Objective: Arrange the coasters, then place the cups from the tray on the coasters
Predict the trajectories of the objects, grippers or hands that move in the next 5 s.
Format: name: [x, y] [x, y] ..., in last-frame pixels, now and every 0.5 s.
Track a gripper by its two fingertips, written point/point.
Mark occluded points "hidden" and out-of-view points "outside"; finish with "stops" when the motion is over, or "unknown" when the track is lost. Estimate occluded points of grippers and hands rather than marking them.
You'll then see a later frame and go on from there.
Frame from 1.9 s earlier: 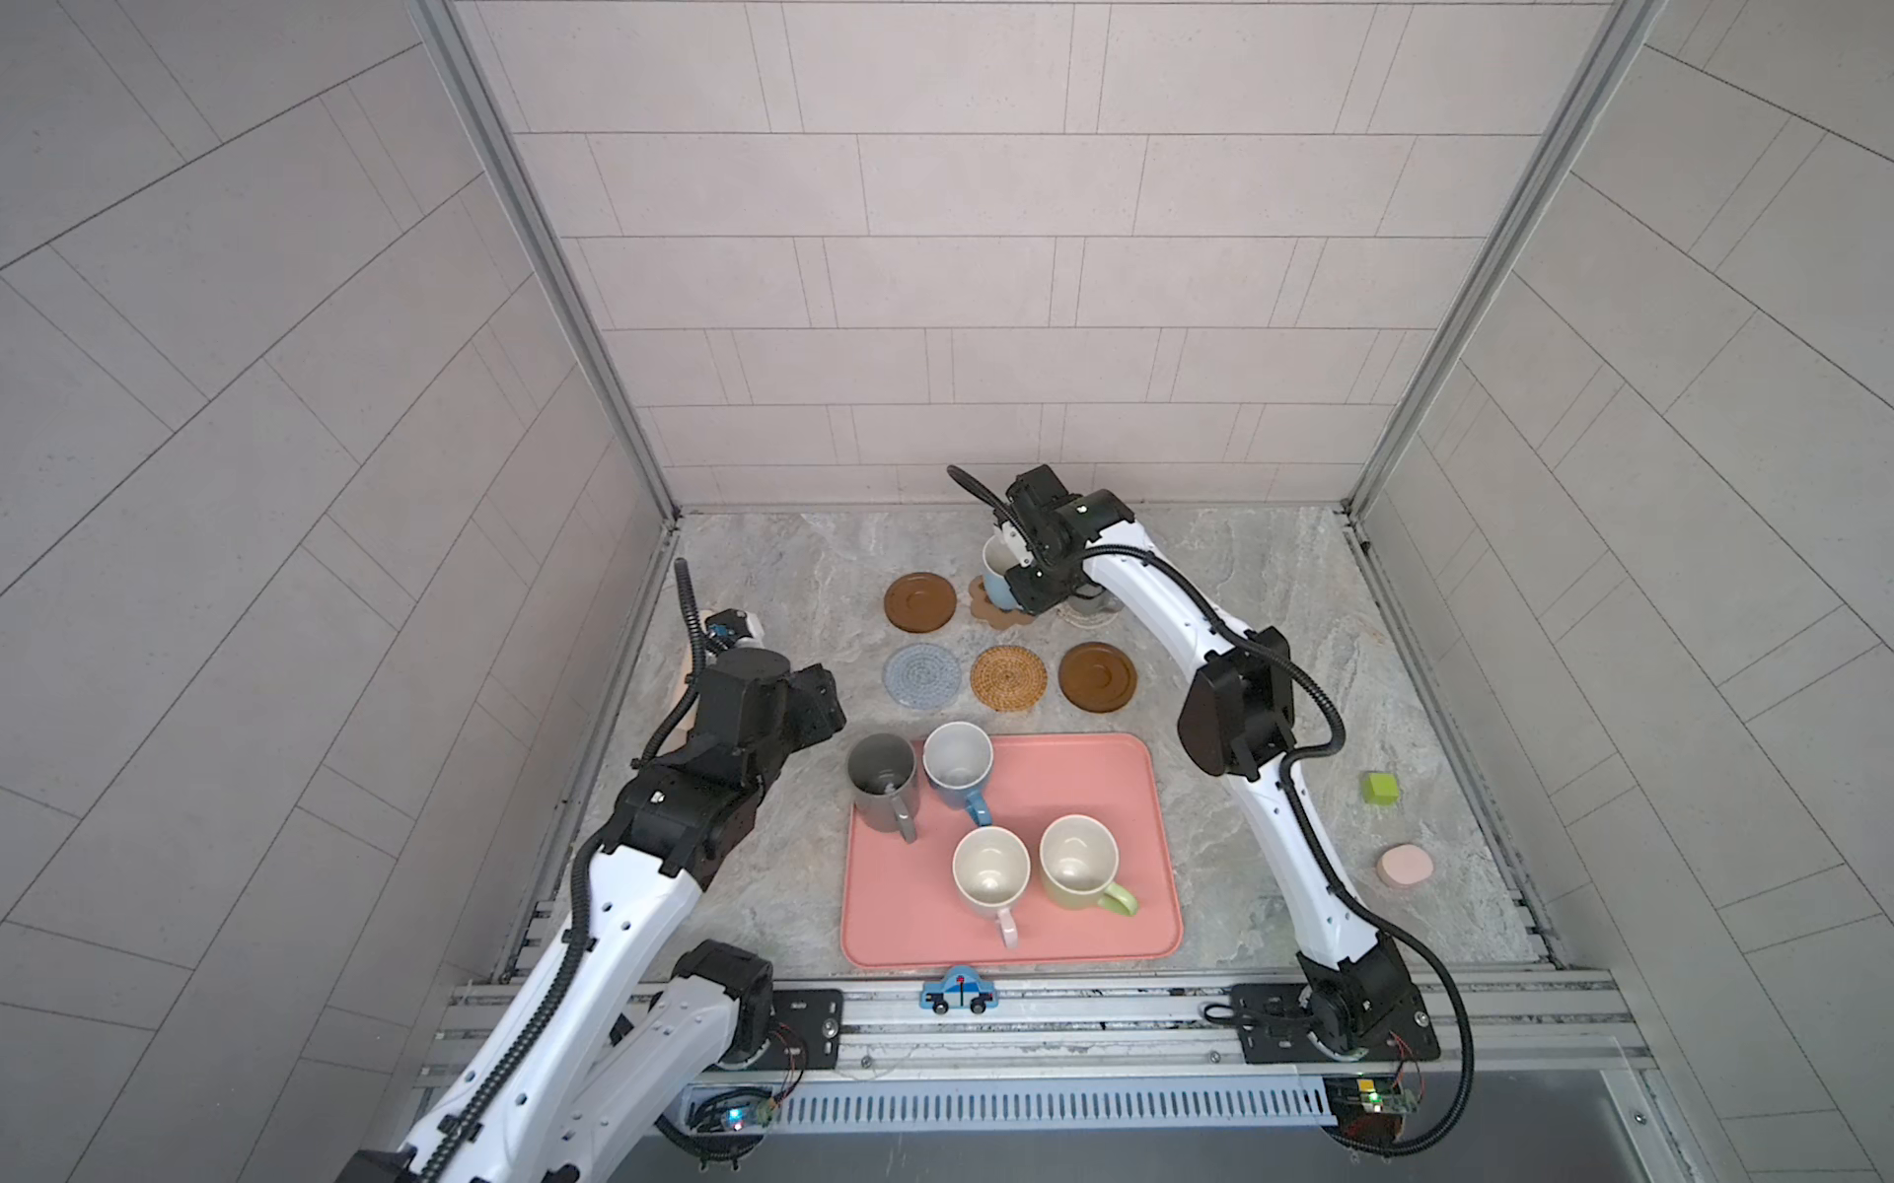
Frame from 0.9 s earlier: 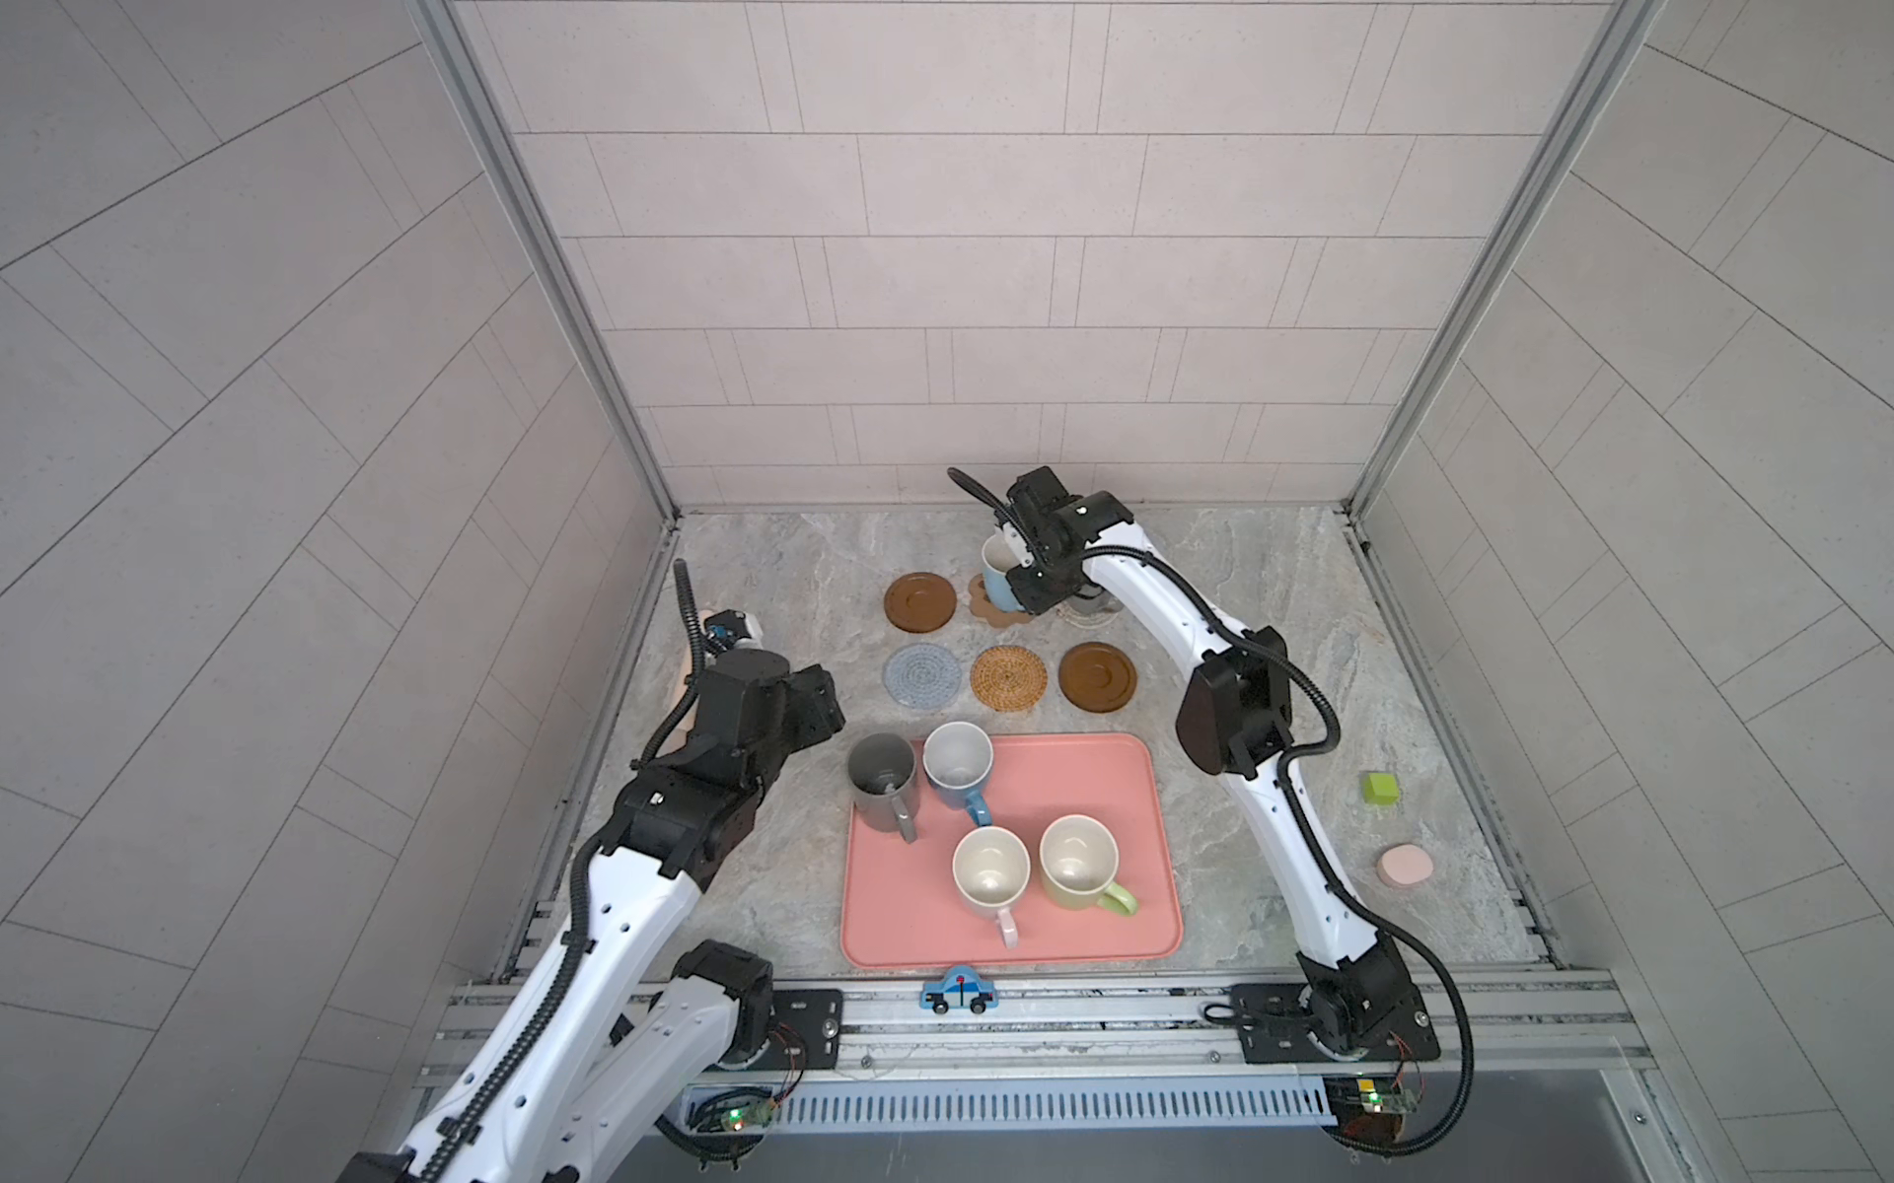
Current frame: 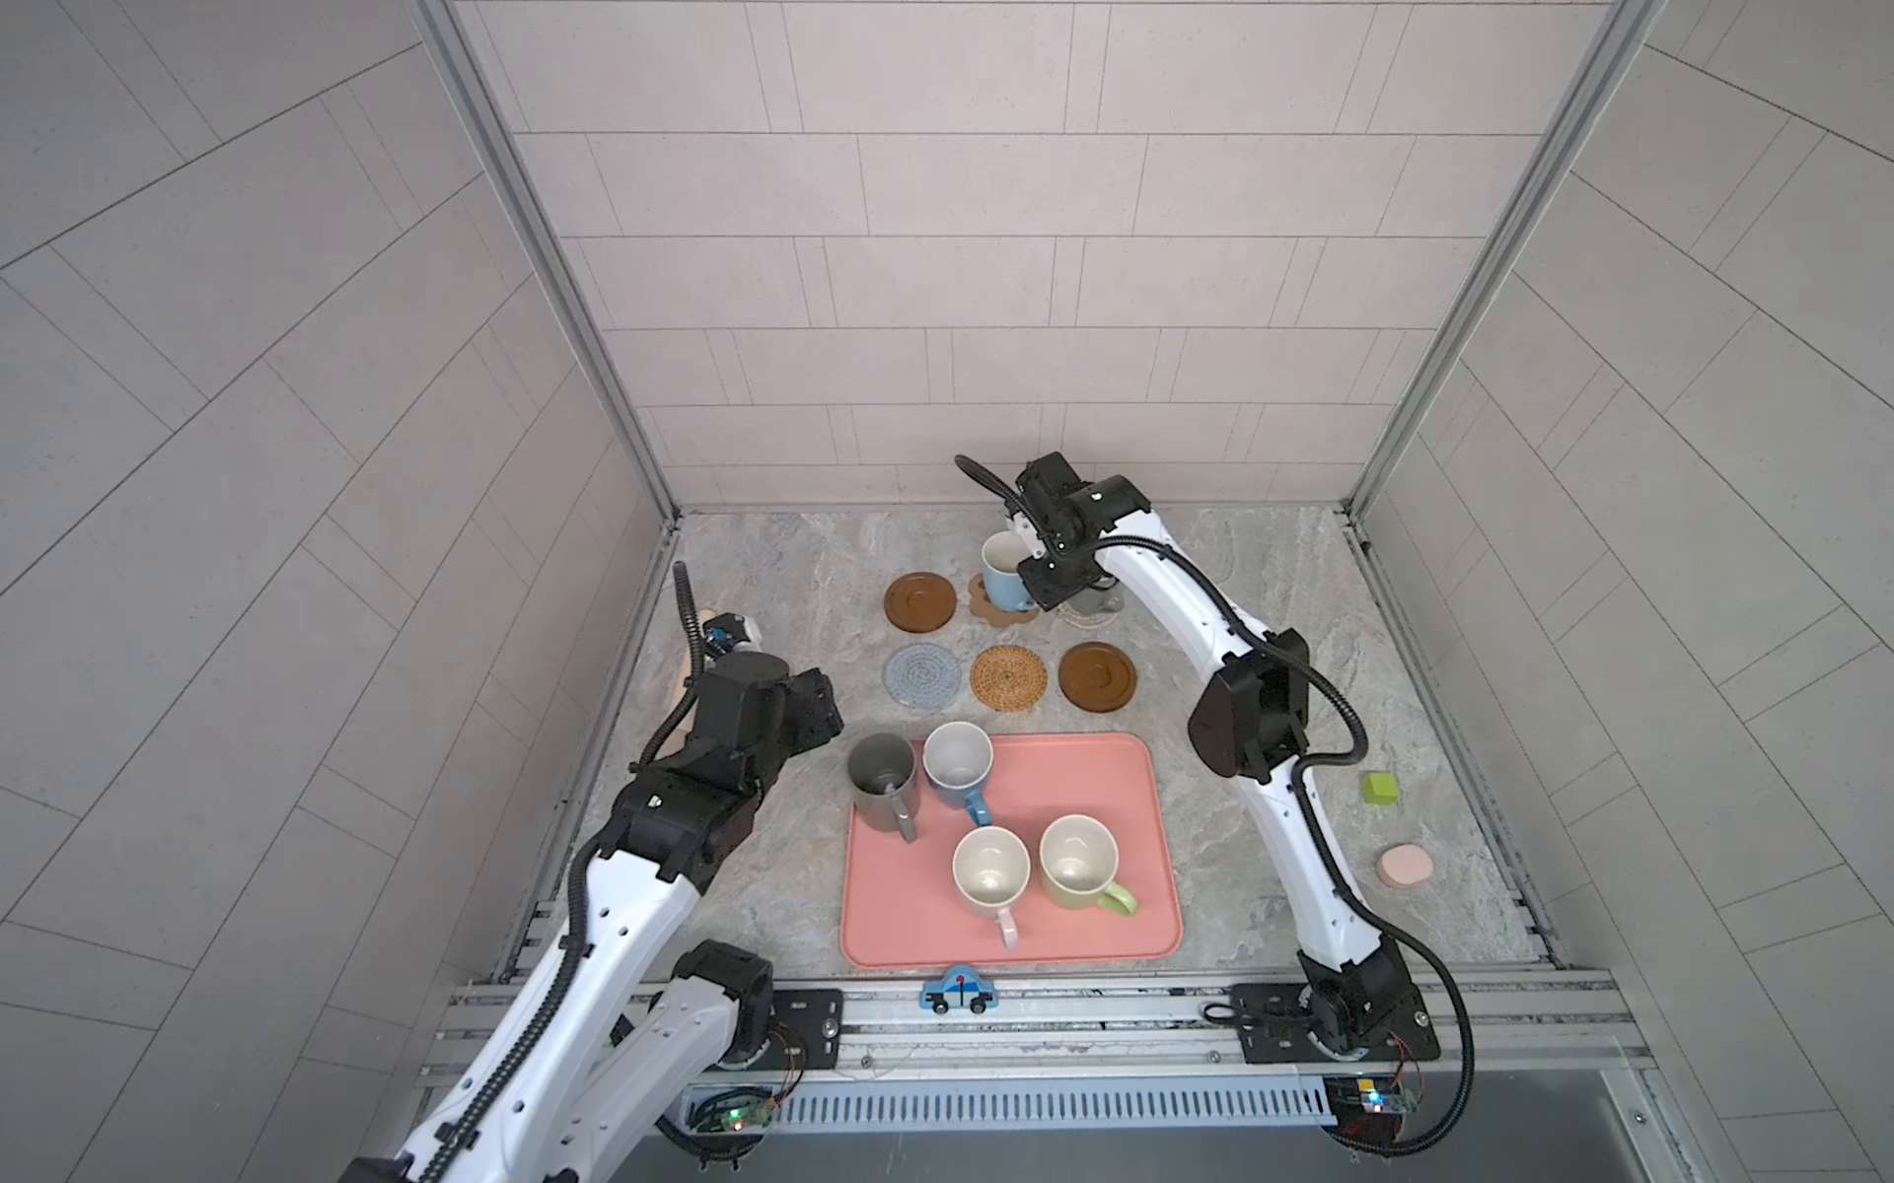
left gripper: [716, 630]/[752, 627] [722, 636]/[761, 633] [832, 708]/[871, 708] [929, 769]/[968, 772] [949, 784]/[987, 779] [958, 794]/[996, 786] [959, 800]/[997, 791] stops
right gripper: [1021, 565]/[1039, 547] [1054, 532]/[1074, 518] [1118, 560]/[1140, 544] [1175, 589]/[1199, 571] [1202, 598]/[1226, 581] stops

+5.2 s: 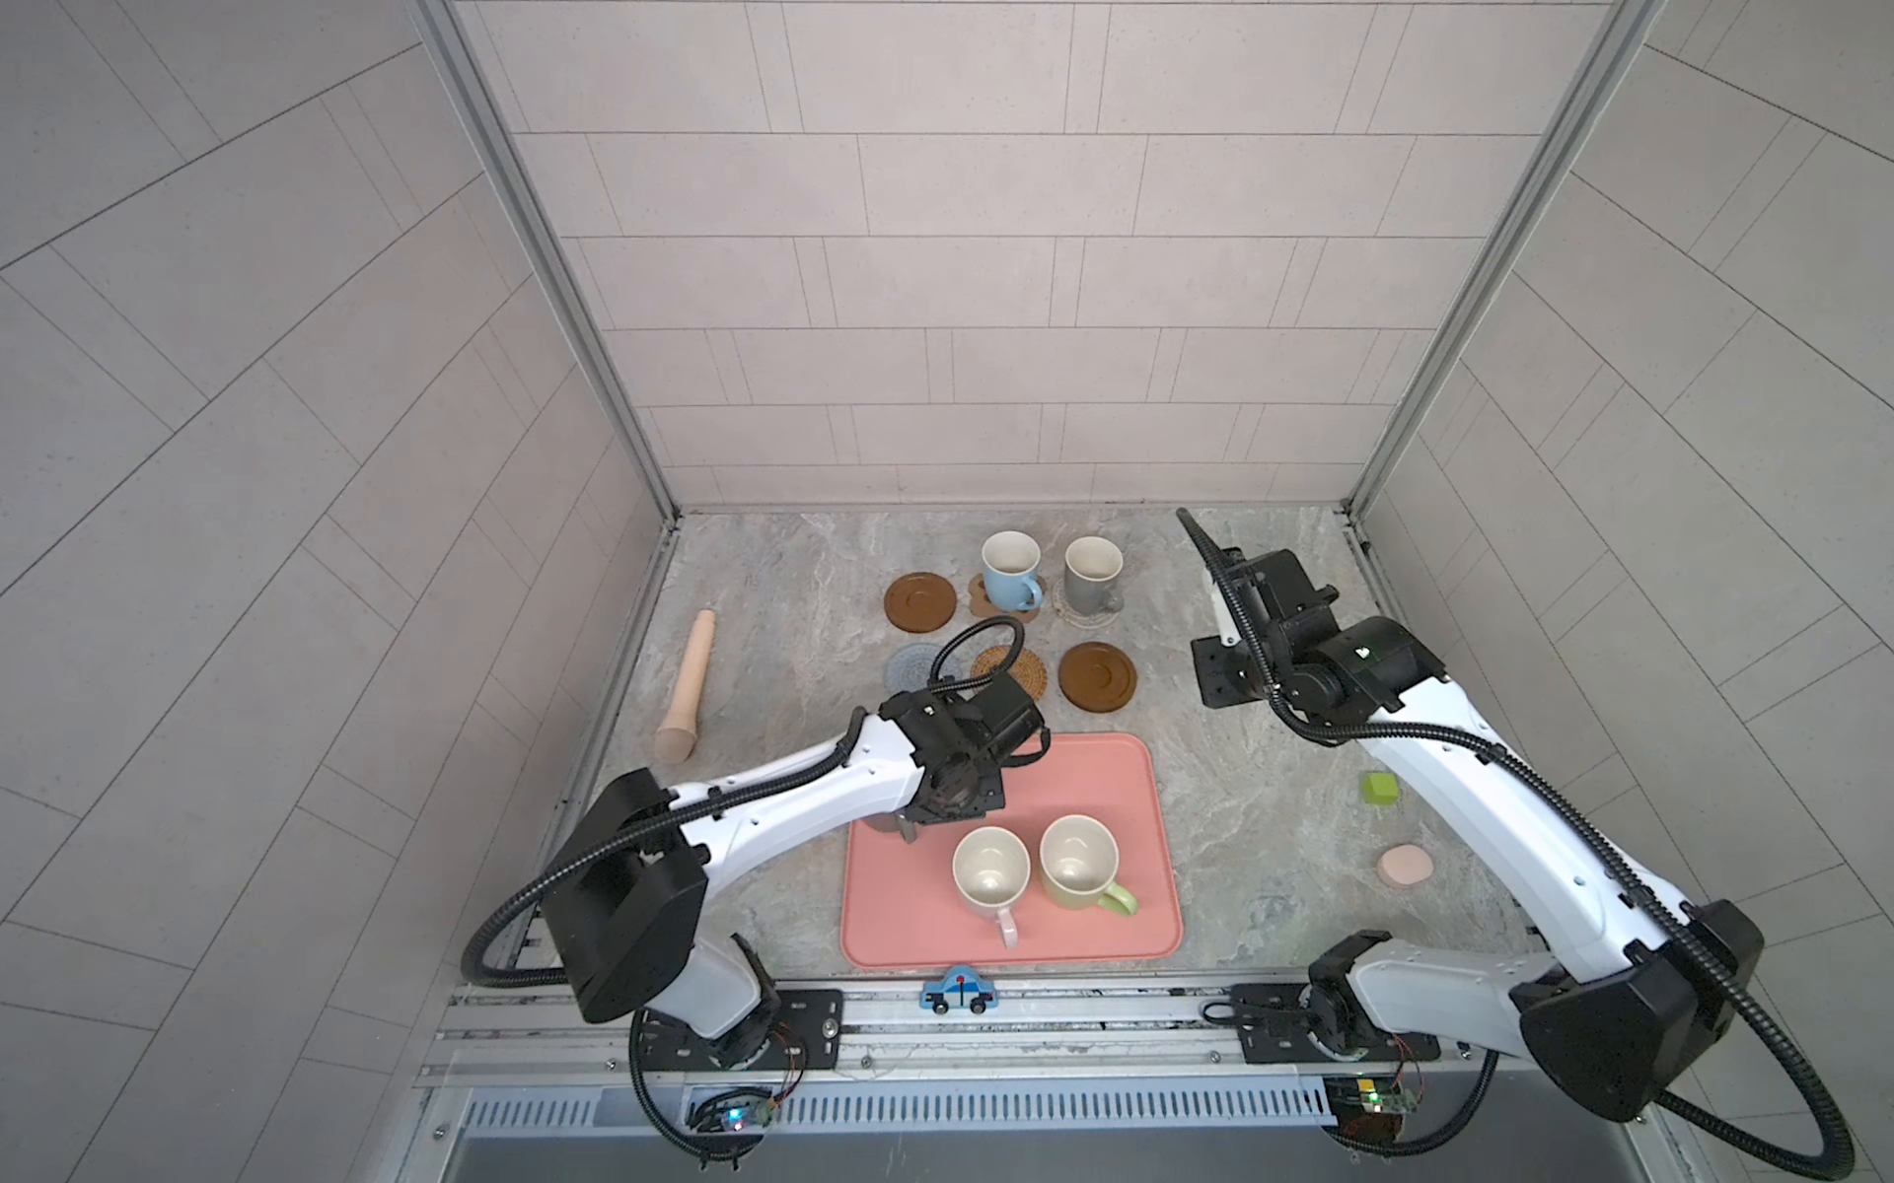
left gripper: [968, 796]/[983, 790] [966, 761]/[981, 755] [943, 685]/[958, 682] [932, 626]/[947, 623] [930, 611]/[944, 608] [927, 596]/[942, 593] stops

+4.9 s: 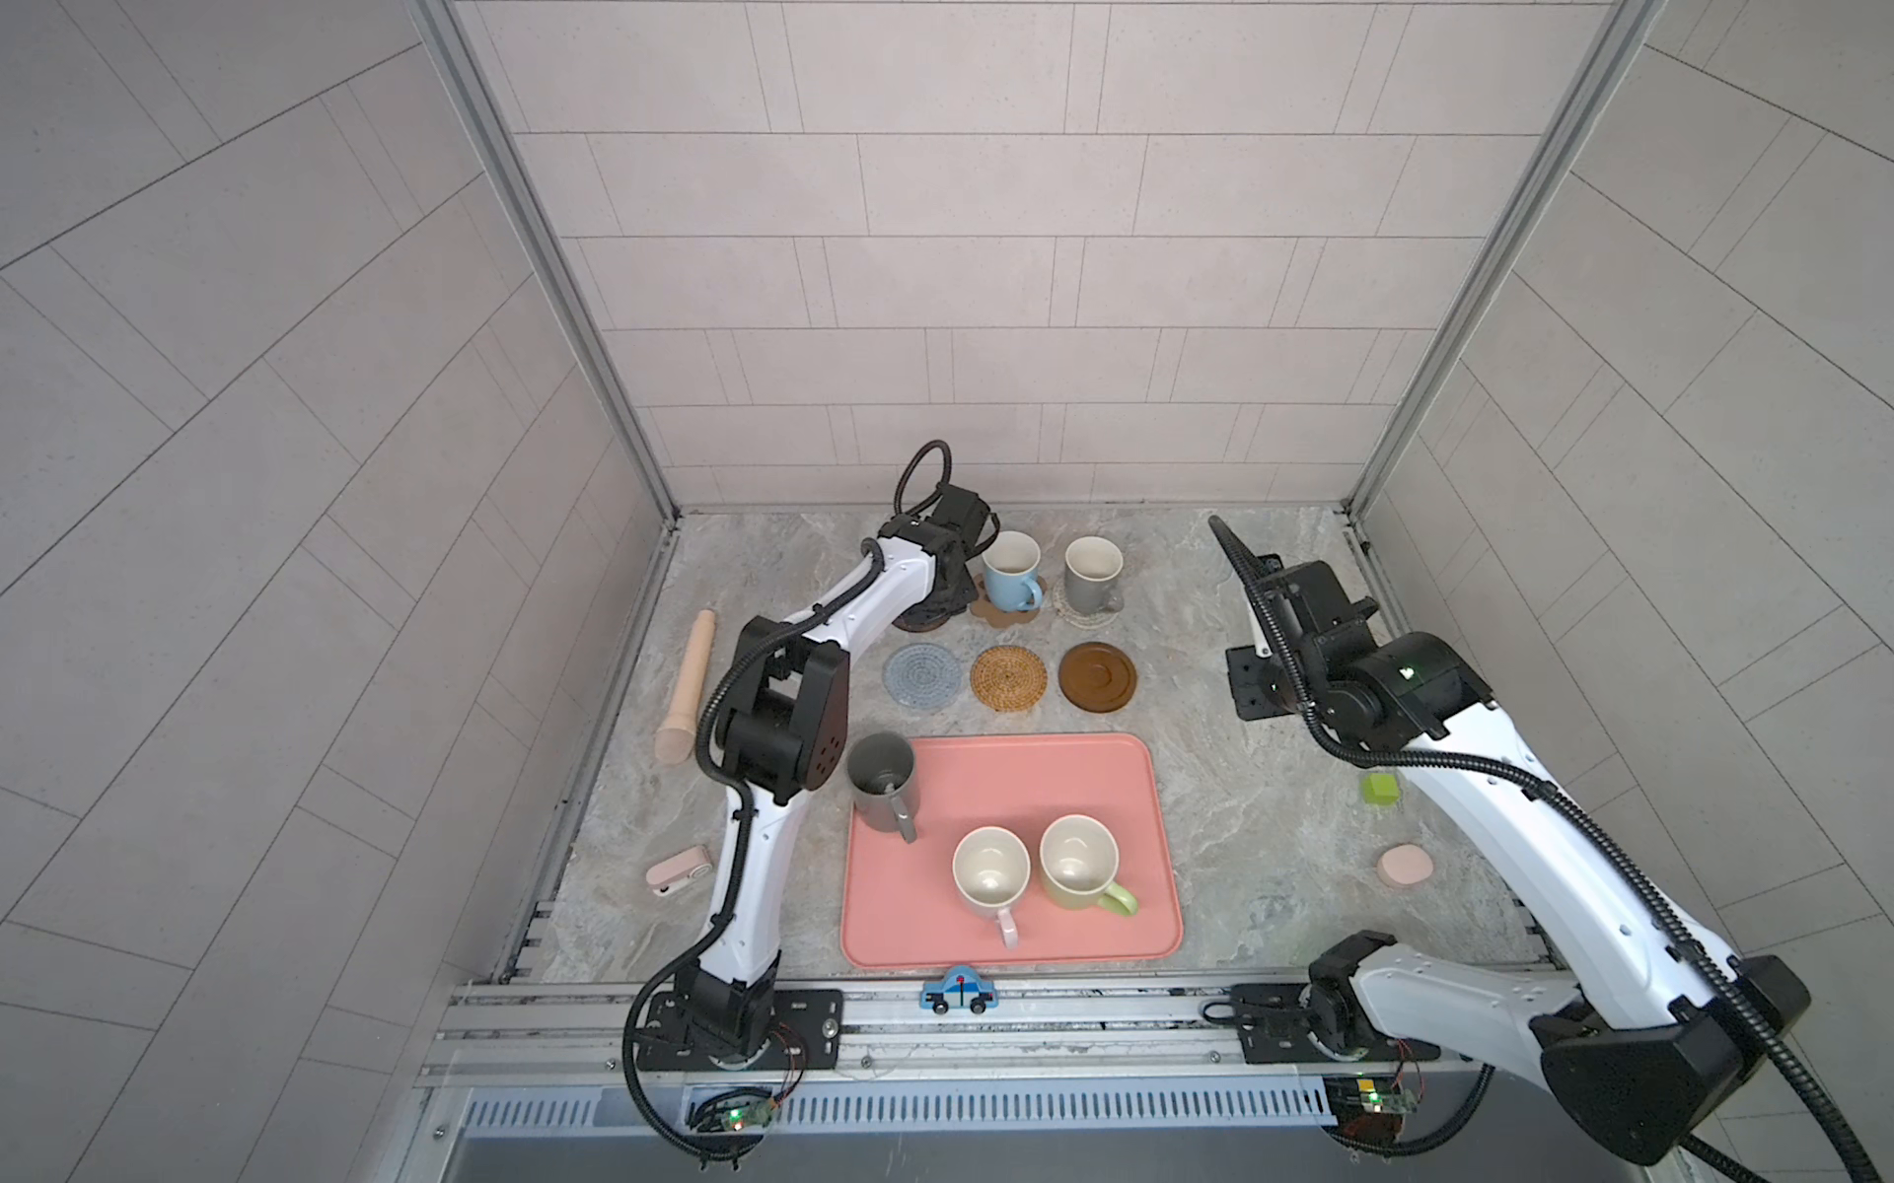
left gripper: [917, 603]/[944, 597] [912, 603]/[947, 597] [909, 602]/[945, 596] [893, 591]/[929, 589] [859, 574]/[894, 574] [817, 559]/[852, 559] [806, 555]/[842, 553] stops
right gripper: [1249, 612]/[1273, 594] [1258, 612]/[1281, 594] [1262, 616]/[1286, 599] [1258, 643]/[1283, 625] [1213, 701]/[1239, 683] [1151, 793]/[1178, 772] [1126, 848]/[1150, 825] [1112, 882]/[1135, 858] [1107, 896]/[1127, 874] stops

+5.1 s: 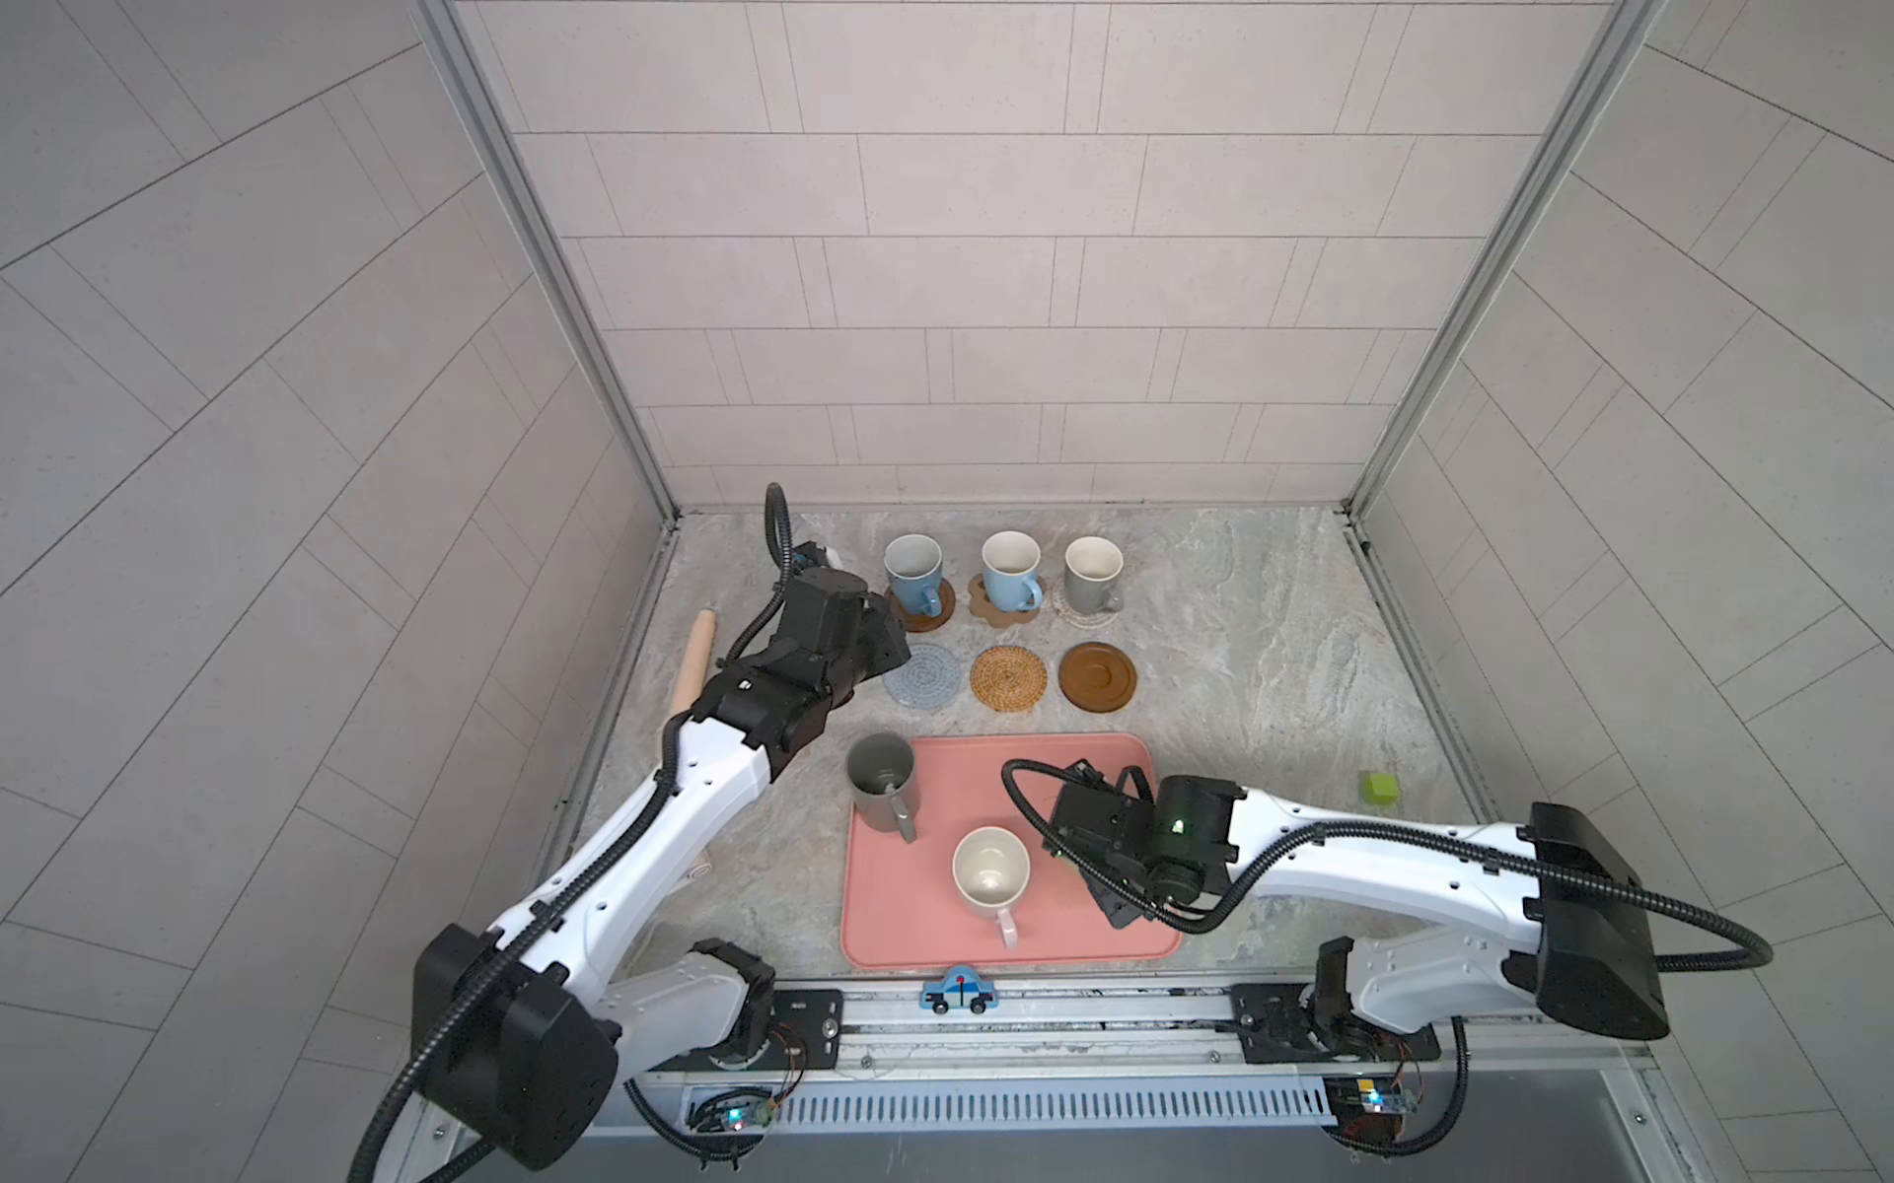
light green mug: hidden hidden hidden hidden [1113, 716] [1110, 677] [1104, 654] stops
left gripper: [796, 562]/[832, 559] [793, 562]/[829, 559] [790, 562]/[826, 559] [787, 563]/[824, 560] [781, 565]/[820, 562] [775, 568]/[814, 565] [767, 574]/[805, 571] stops
right gripper: [1110, 893]/[1122, 881] [1119, 884]/[1131, 872] [1116, 872]/[1127, 861] [1122, 822]/[1134, 810] [1133, 748]/[1145, 736] [1131, 704]/[1142, 692] [1125, 680]/[1136, 668] stops

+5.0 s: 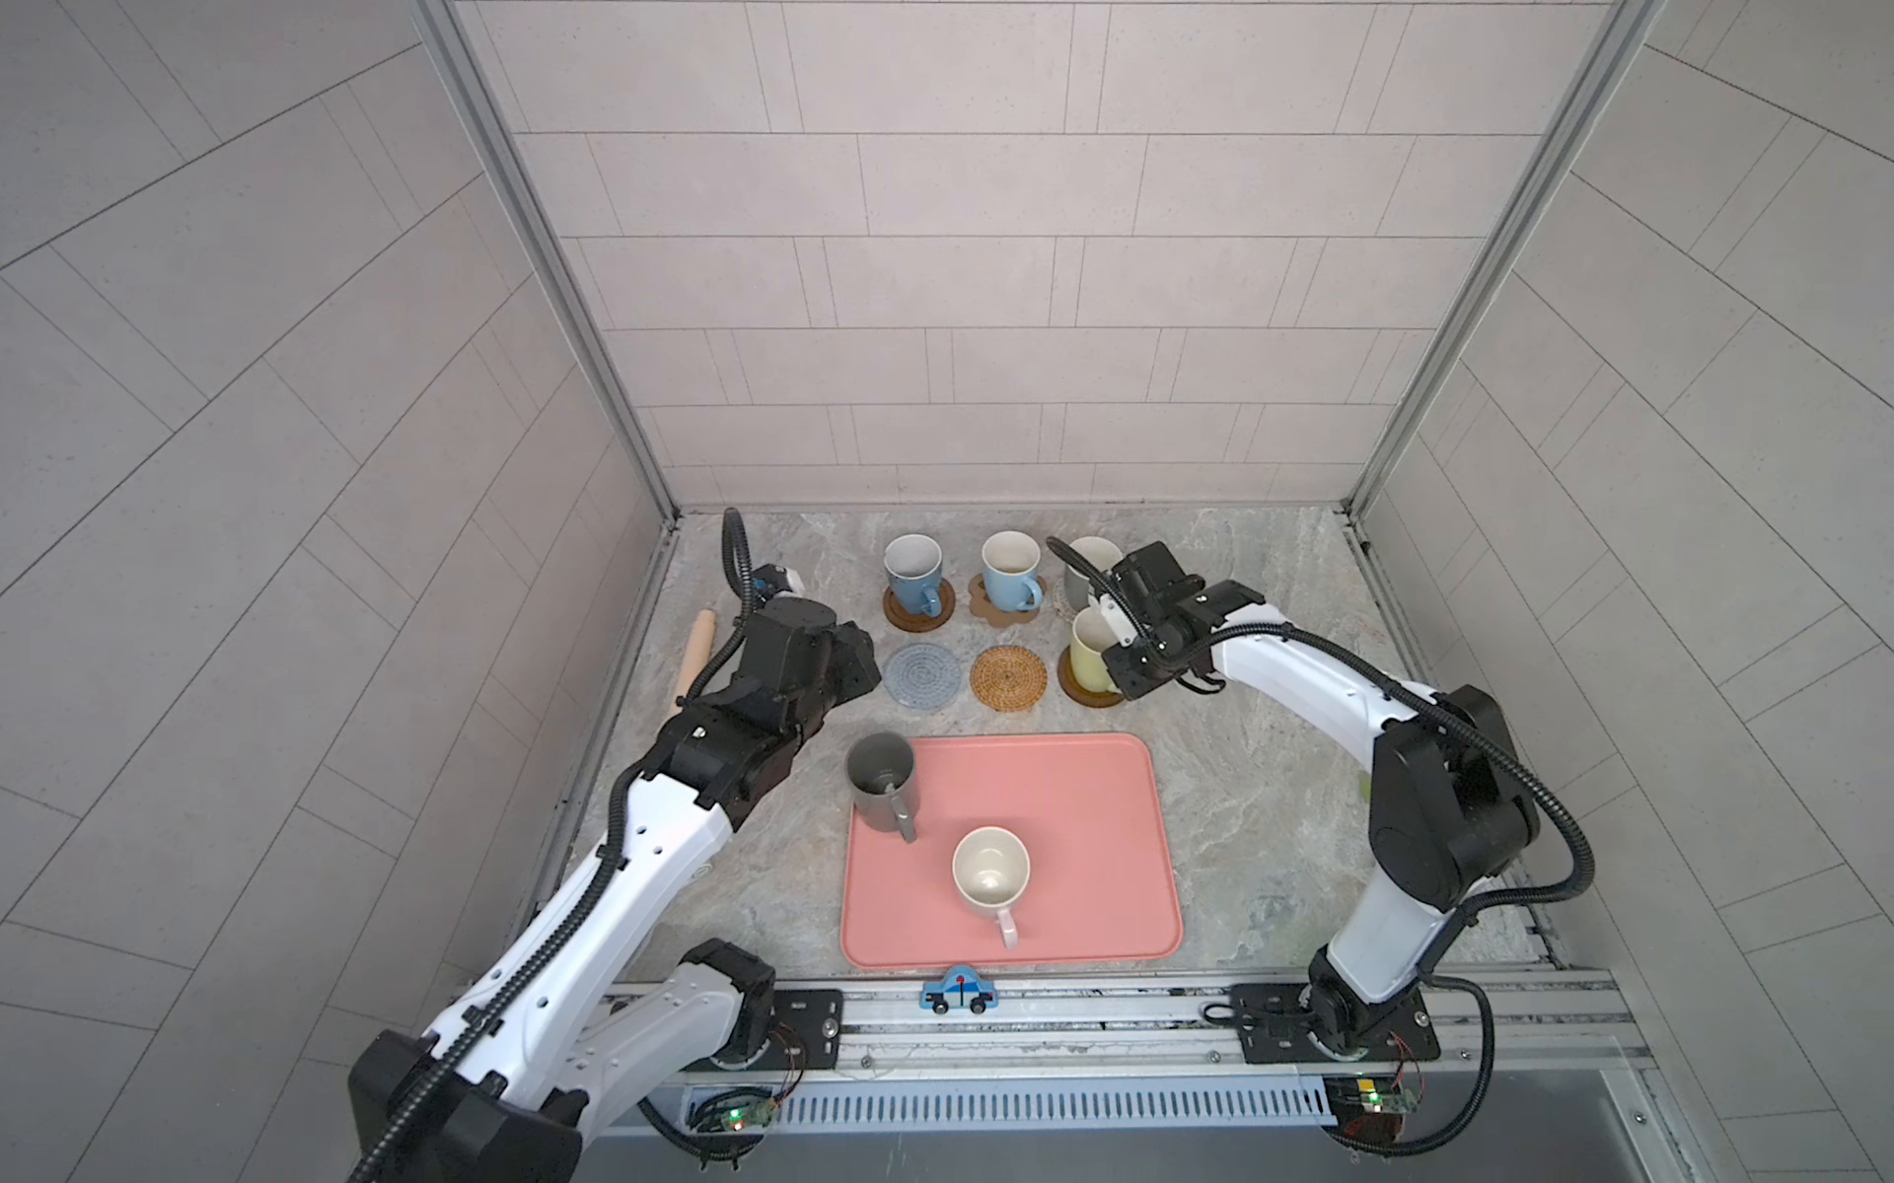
right gripper: [1122, 677]/[1133, 665] [1122, 672]/[1140, 656] [1131, 652]/[1155, 631] [1178, 568]/[1202, 550] [1185, 594]/[1208, 576] [1152, 639]/[1176, 619] [1096, 726]/[1122, 705] [1036, 816]/[1065, 798] [994, 897]/[1026, 884] [989, 921]/[1021, 912] [988, 925]/[1021, 917]

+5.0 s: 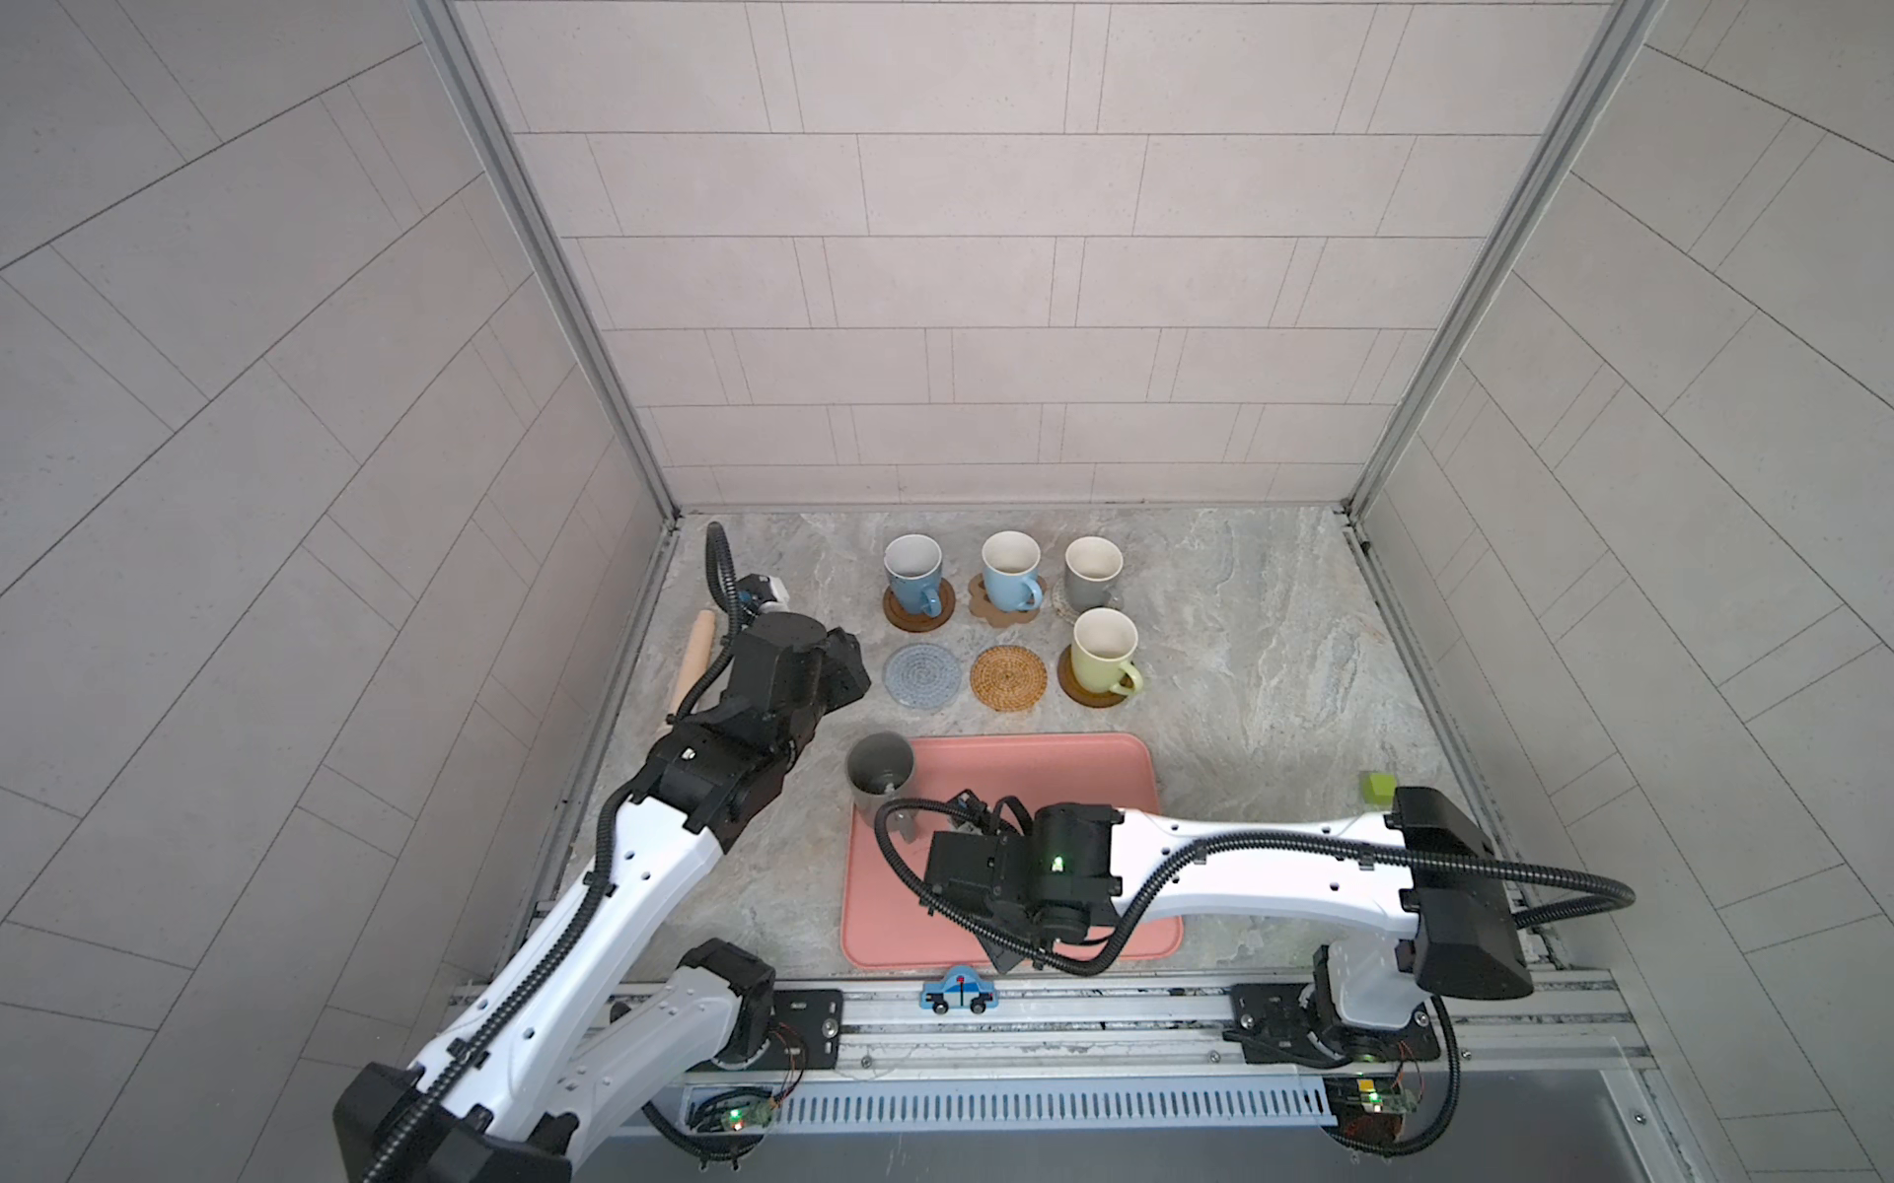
right gripper: [988, 926]/[1021, 917] [992, 929]/[1020, 920] [993, 929]/[1011, 923] [982, 929]/[997, 923] [977, 929]/[991, 923] [978, 927]/[993, 921] [996, 902]/[1011, 896] [1015, 818]/[1030, 812] [1015, 753]/[1030, 745] [1014, 704]/[1029, 695] [1012, 692]/[1027, 683]

